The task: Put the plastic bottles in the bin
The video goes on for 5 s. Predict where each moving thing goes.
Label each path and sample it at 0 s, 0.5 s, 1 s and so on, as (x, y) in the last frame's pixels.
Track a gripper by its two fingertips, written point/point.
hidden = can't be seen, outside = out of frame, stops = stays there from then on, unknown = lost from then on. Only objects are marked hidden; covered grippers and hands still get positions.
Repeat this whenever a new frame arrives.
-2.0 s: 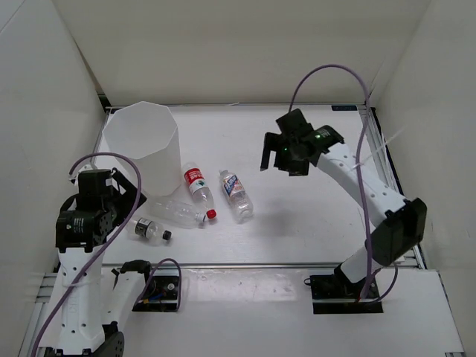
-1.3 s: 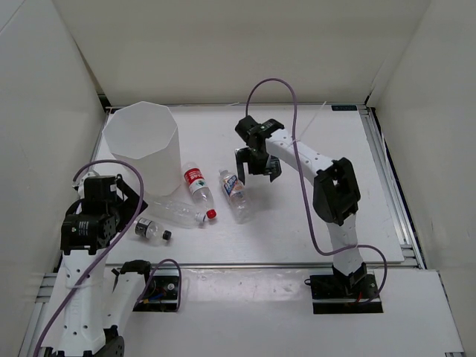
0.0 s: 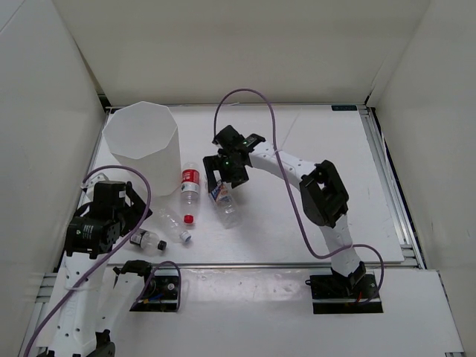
bottle with blue and orange label: (222, 201) (227, 202) (193, 116) (159, 100) (151, 139) (159, 147) (153, 151) (149, 154) (153, 155) stops
bottle with red label and cap: (190, 192) (197, 192) (199, 191) (198, 191) (197, 191) (196, 191) (196, 191) (196, 194) (219, 167) (177, 106) (151, 146)
clear unlabelled bottle: (170, 222) (171, 221) (172, 221) (170, 223) (169, 224) (168, 224) (168, 224) (168, 224) (170, 221) (172, 217) (175, 212)
small bottle with black label and cap: (145, 239) (141, 249) stops
robot's left gripper: (120, 229)/(145, 211) (120, 230)/(145, 212) (121, 230)/(145, 212) (134, 226)/(158, 210) (138, 228)/(160, 209) (123, 222)/(141, 199) (123, 228)/(138, 204) (127, 231)/(142, 207) (135, 238)/(147, 213) (142, 245)/(154, 219) (141, 240)/(156, 215)
robot's right gripper: (210, 192)/(231, 188) (218, 202)/(230, 200) (192, 111)/(204, 111) (152, 108)/(162, 107) (165, 92)/(190, 84) (216, 171)/(237, 176) (197, 172)/(214, 181) (193, 180)/(205, 188) (226, 174)/(234, 180) (187, 80)/(194, 83) (145, 110)/(168, 99)

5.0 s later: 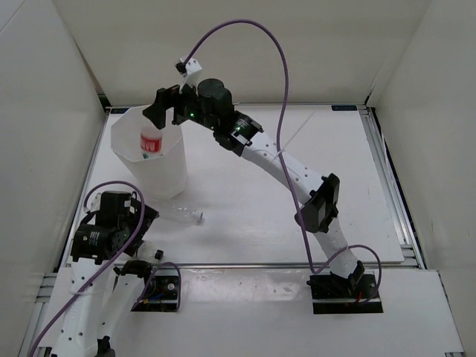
bottle with red label and cap: (151, 146) (143, 158) stops
clear unlabelled bottle: (175, 212) (175, 209) (175, 211) (175, 212) (174, 210) (174, 212) (174, 212) (173, 210) (173, 210) (173, 210) (182, 218)
small bottle with black label and cap: (140, 248) (140, 248) (140, 248) (139, 247) (122, 214) (114, 160) hidden hidden hidden hidden hidden
robot's left gripper: (141, 240)/(156, 215) (136, 236)/(145, 209) (134, 247)/(136, 221) (141, 265)/(142, 241) (132, 252)/(134, 232) (102, 164)/(106, 142) (130, 131)/(151, 111) (119, 195)/(120, 167) (157, 233)/(153, 209) (162, 229)/(157, 206) (165, 224)/(164, 208)
robot's right gripper: (145, 110)/(168, 99) (189, 94)/(217, 80) (206, 146)/(233, 133) (214, 160)/(240, 147) (218, 170)/(243, 156) (221, 185)/(244, 171) (226, 206)/(247, 192) (218, 205)/(236, 189) (224, 200)/(243, 185) (242, 206)/(263, 191) (254, 205)/(277, 194)

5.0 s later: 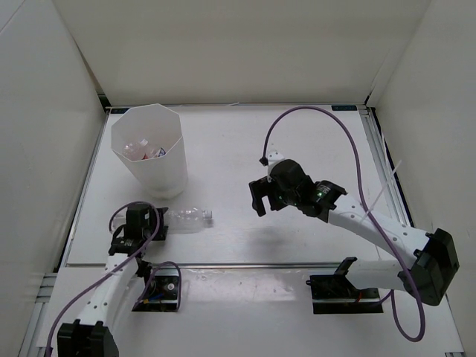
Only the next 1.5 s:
clear unlabelled bottle: (183, 219) (162, 179) (138, 138) (149, 147)
robot's left gripper: (166, 224)/(165, 208) (137, 180)/(144, 164) (101, 115)/(119, 101) (82, 153)/(111, 136)
robot's right gripper: (254, 205)/(277, 194) (252, 207)/(276, 197) (244, 200)/(267, 190) (251, 183)/(278, 178)

